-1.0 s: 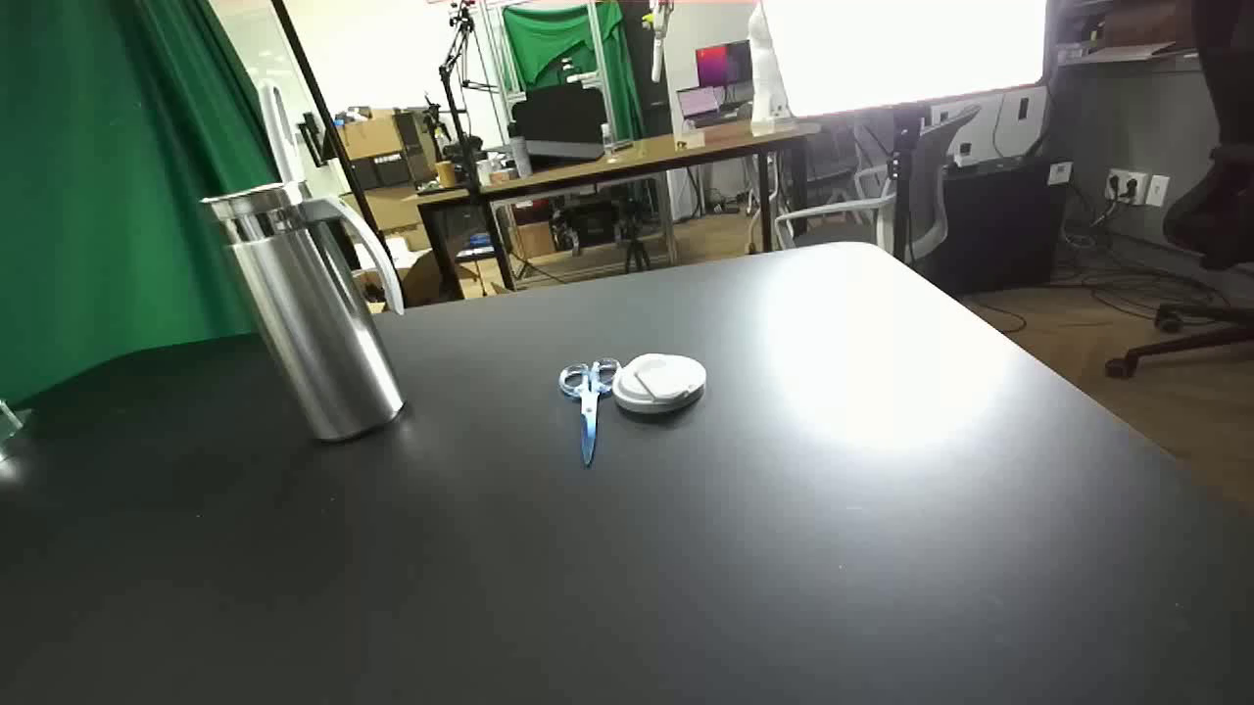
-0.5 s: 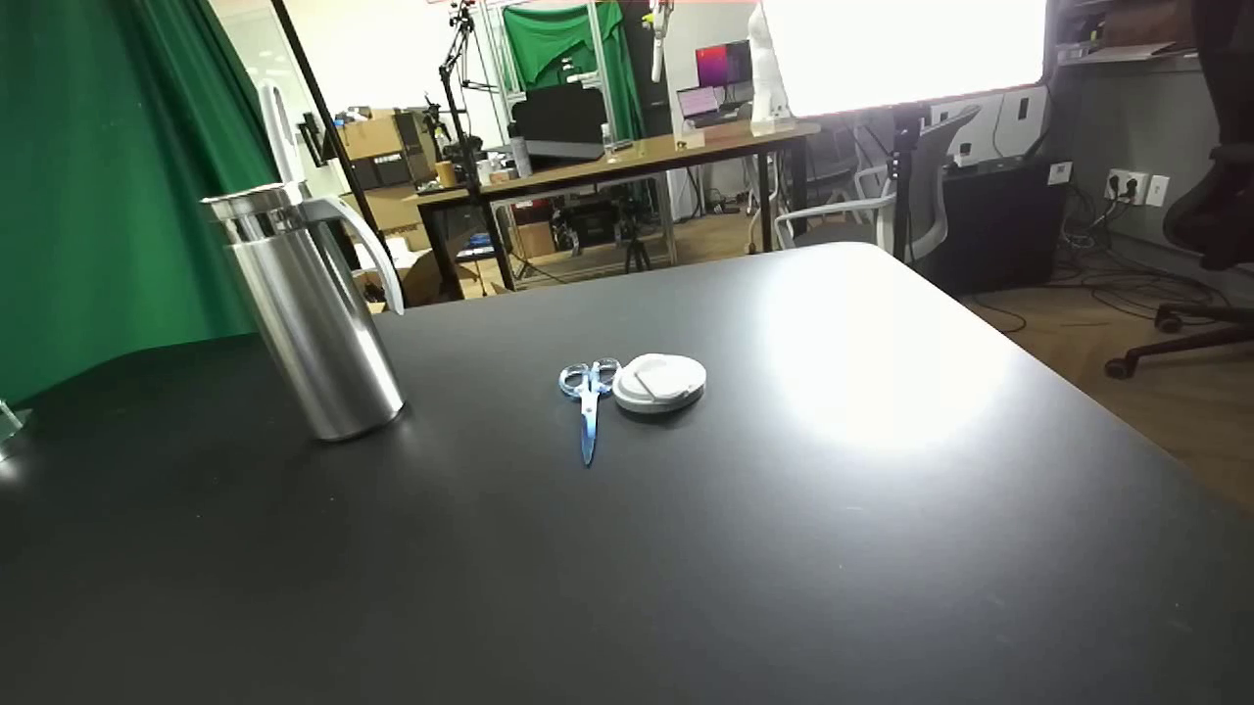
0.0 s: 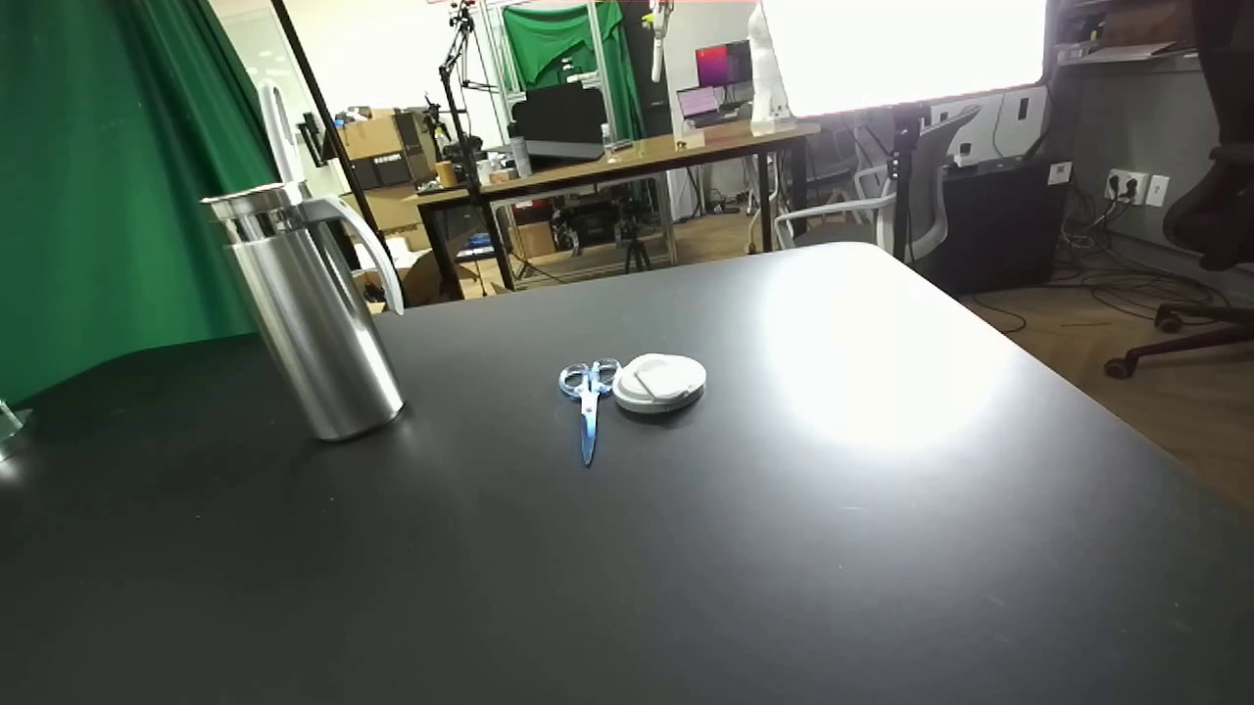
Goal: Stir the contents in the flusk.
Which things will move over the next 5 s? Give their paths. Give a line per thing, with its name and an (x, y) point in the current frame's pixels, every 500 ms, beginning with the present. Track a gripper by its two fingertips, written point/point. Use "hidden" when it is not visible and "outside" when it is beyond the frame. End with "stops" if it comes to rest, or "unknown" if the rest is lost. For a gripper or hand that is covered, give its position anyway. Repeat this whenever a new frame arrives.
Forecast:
white long-handled stirring brush: (310, 247) (310, 247) (310, 247) (310, 247) (310, 247) (300, 222) (288, 194) (243, 107) (270, 186) (278, 217) (268, 177)
black robot gripper: outside outside outside outside (239, 125)/(311, 119) (238, 85)/(292, 81) (237, 39)/(270, 37) outside (219, 14)/(247, 10) (219, 58)/(251, 54) outside

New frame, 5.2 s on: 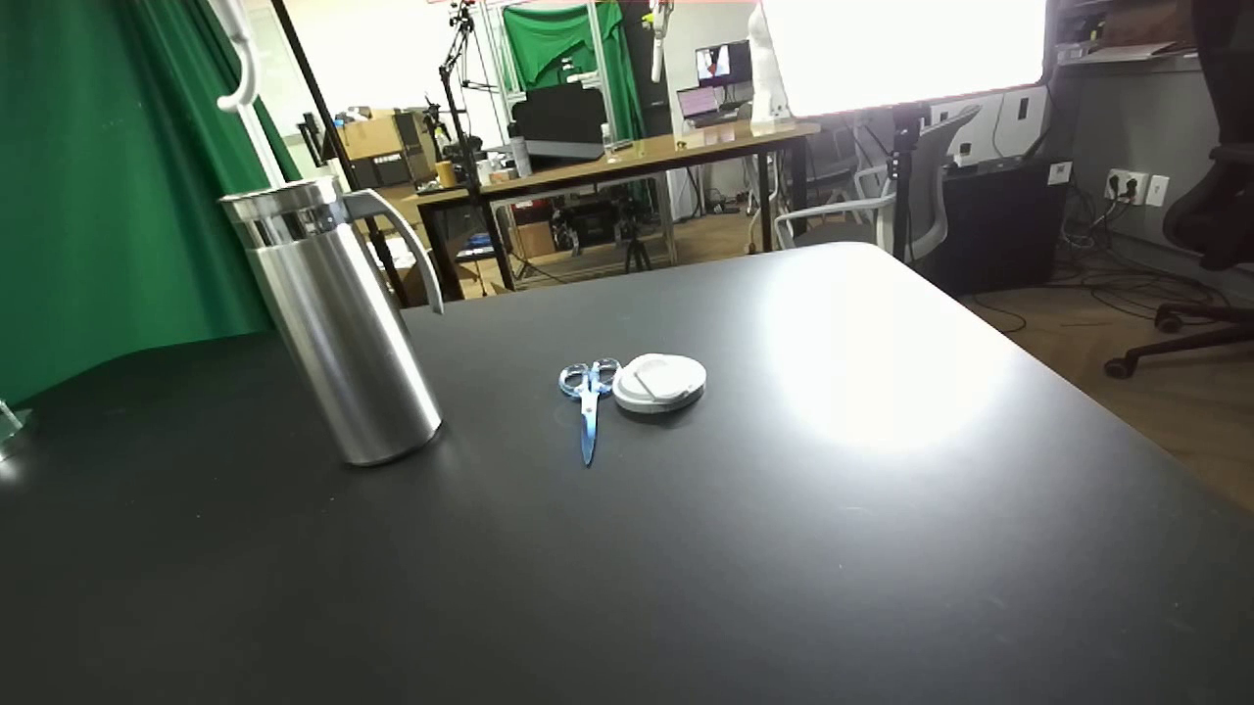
stainless steel flask with handle: (341, 319) (335, 324) (328, 329) (323, 330) (318, 331) (317, 333) stops
white long-handled stirring brush: (261, 147) (269, 187) (276, 222) (274, 231) (273, 240) (242, 160) (258, 219) (254, 210) (248, 208) (261, 240) (268, 223)
black robot gripper: outside outside (213, 54)/(246, 48) (208, 77)/(239, 70) (202, 101)/(232, 93) outside outside (200, 123)/(237, 118) outside (182, 86)/(218, 81) (188, 45)/(225, 41)

